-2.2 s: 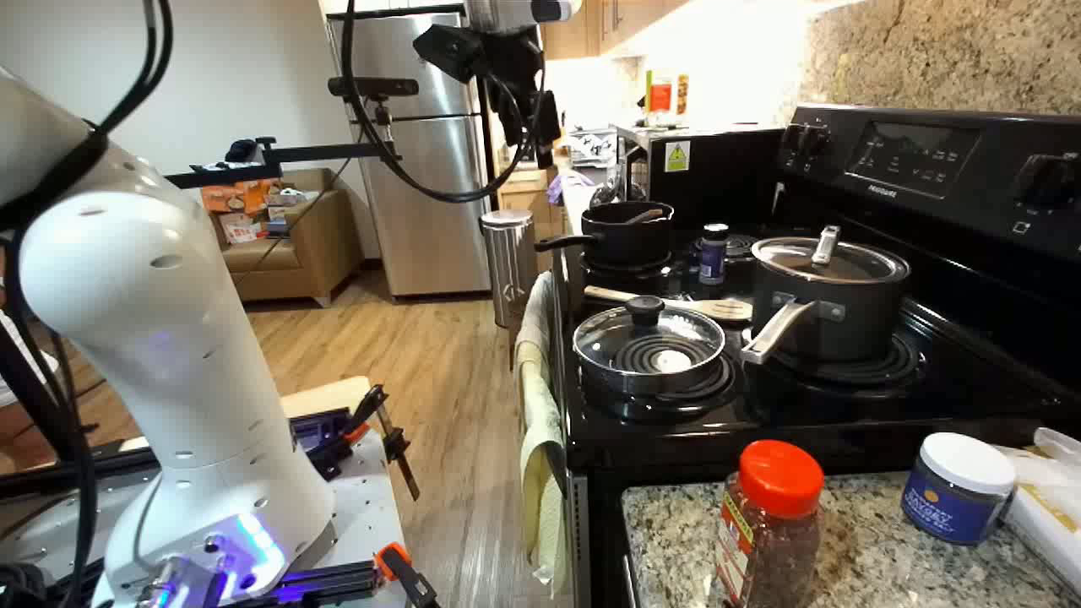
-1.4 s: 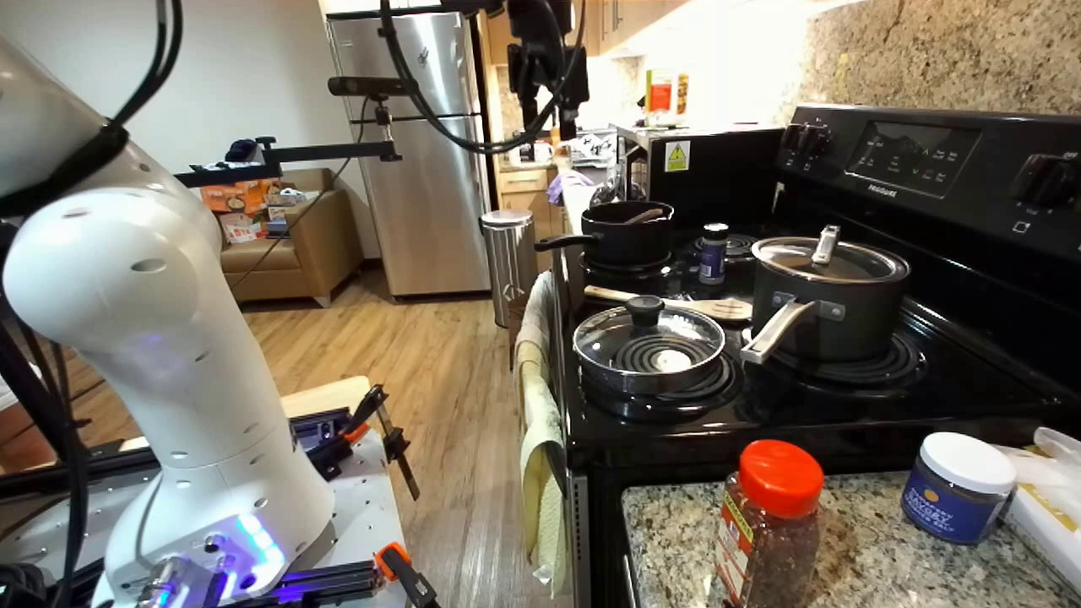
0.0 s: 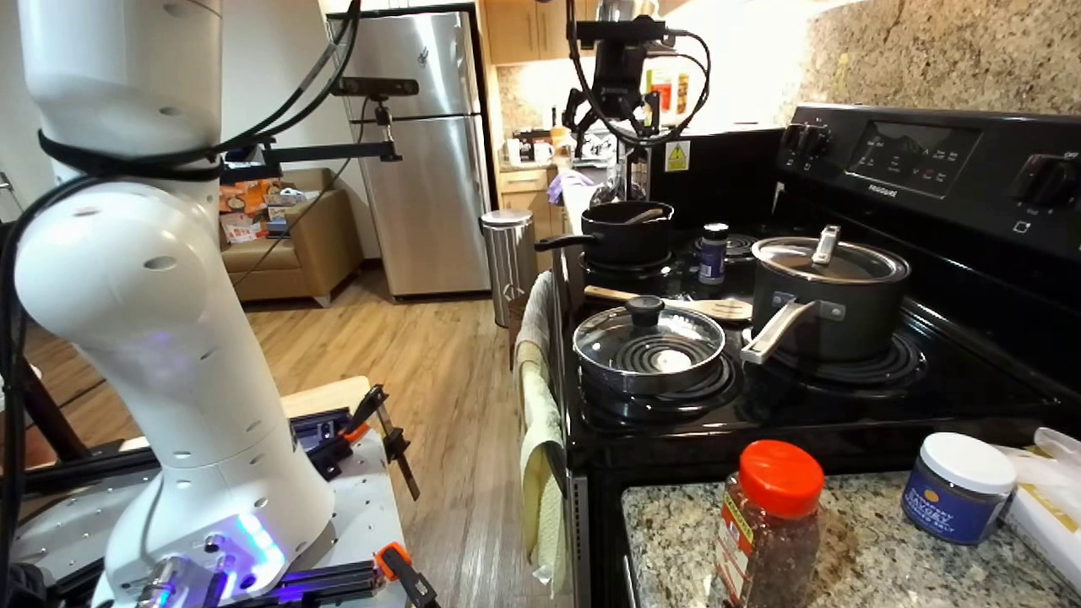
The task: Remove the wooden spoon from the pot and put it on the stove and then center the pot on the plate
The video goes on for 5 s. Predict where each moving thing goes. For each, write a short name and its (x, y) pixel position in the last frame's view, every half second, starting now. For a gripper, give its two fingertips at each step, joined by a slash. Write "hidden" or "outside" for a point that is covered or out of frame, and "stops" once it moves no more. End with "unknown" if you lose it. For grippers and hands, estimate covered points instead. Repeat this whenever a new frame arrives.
wooden spoon: (633, 221) (633, 221) (633, 221) (633, 221) (633, 221) (632, 217) (630, 211) (629, 204) (643, 179) (654, 164) (654, 160)
gripper: (633, 163)/(581, 159) (653, 178)/(601, 175) (665, 200)/(620, 198) (667, 203)/(624, 201) (665, 216)/(622, 214) (654, 226)/(626, 224) (644, 226)/(631, 224) (650, 204)/(637, 204) (660, 170)/(646, 170) (657, 164)/(645, 164) (645, 173)/(634, 172)

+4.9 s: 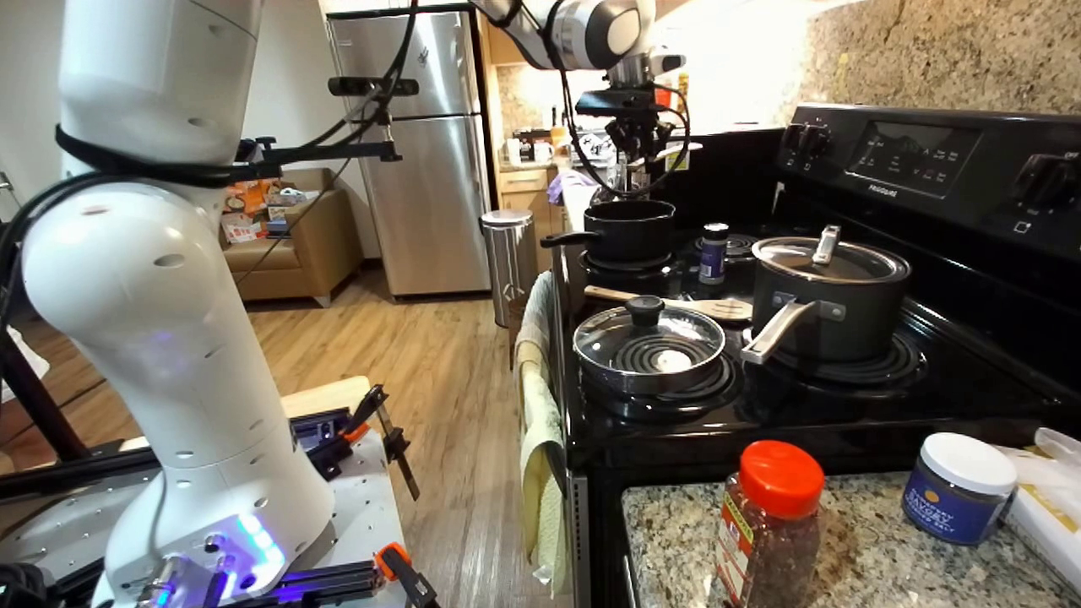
wooden spoon: (655, 160) (653, 160) (674, 159) (672, 186) (663, 187) (661, 217) (649, 258) (645, 285) (652, 298) stops
gripper: (649, 172)/(637, 170) (645, 171)/(634, 170) (659, 176)/(648, 174) (624, 205)/(617, 201) (603, 211)/(598, 205) (599, 232)/(598, 224) (577, 272)/(577, 264) (586, 291)/(585, 283) (594, 304)/(592, 290) (585, 303)/(582, 278) (559, 279)/(564, 260)

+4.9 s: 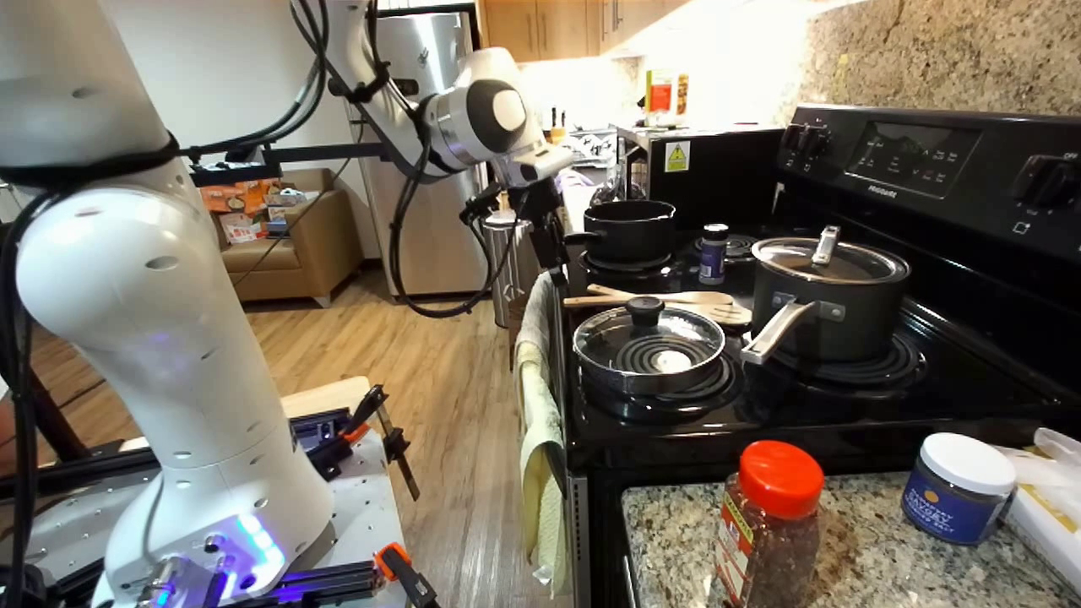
gripper: (561, 284)/(566, 264) (548, 240)/(543, 228) (546, 227)/(533, 218) (558, 220)/(534, 213) (572, 225)/(542, 217) (568, 234)/(539, 226) (563, 240)/(548, 236) (561, 241)/(550, 238) (562, 240)/(551, 237) (568, 242)/(556, 239) (563, 256)/(551, 252)

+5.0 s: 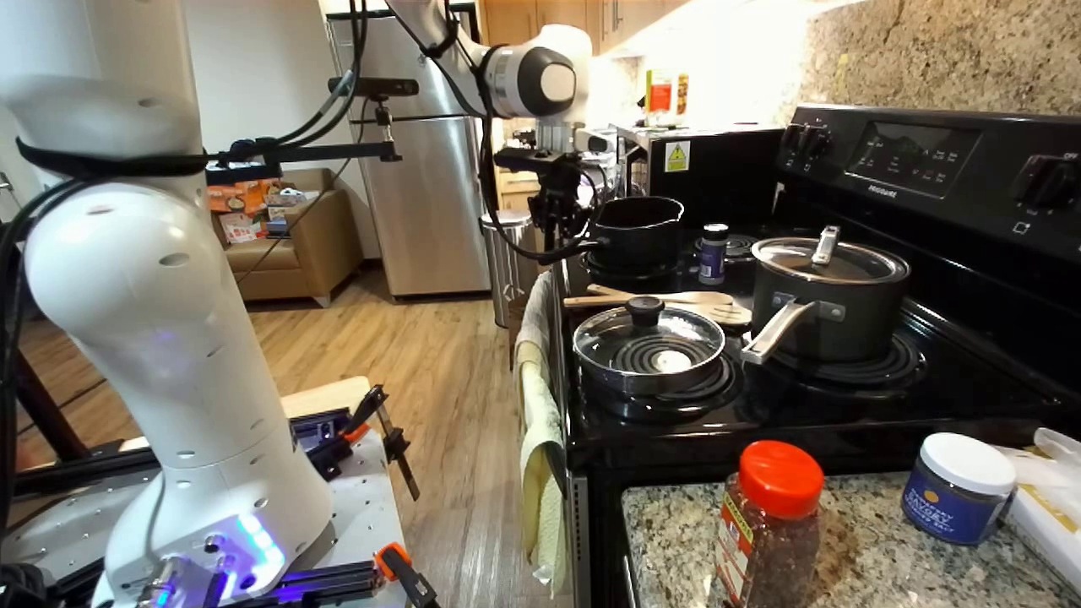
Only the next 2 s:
gripper: (563, 256)/(551, 252) (561, 255)/(549, 252) (563, 246)/(551, 243) (568, 241)/(550, 236) (584, 216)/(550, 210)

